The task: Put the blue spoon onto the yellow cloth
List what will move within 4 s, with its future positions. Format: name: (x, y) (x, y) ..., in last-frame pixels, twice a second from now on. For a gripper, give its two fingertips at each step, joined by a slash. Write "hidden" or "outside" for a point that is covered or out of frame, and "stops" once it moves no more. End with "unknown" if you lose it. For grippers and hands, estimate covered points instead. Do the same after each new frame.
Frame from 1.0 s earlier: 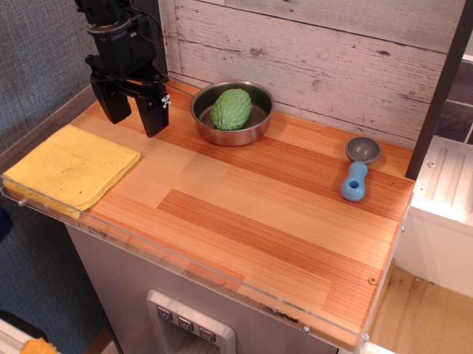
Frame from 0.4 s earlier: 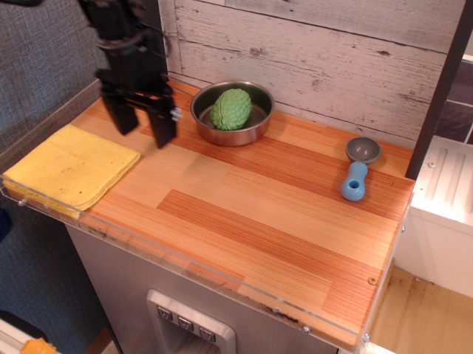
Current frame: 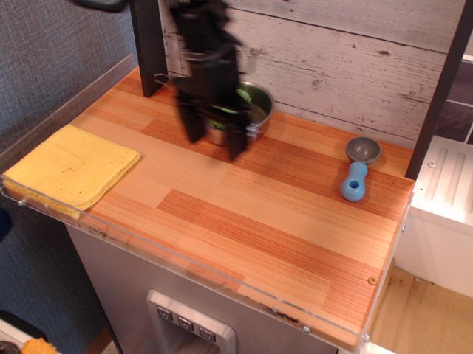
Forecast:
blue-handled spoon with grey bowl: (359, 167) (359, 167) (359, 167) (359, 166) (358, 160) (285, 109) (168, 101) (68, 108) (46, 123)
black robot gripper: (194, 142)/(234, 159) (297, 137)/(344, 159) (336, 145)/(387, 164) (339, 184)/(386, 203) (339, 183)/(373, 195) (263, 134)/(291, 143) (145, 125)/(168, 133) (46, 131)/(64, 139) (24, 147)/(40, 153)

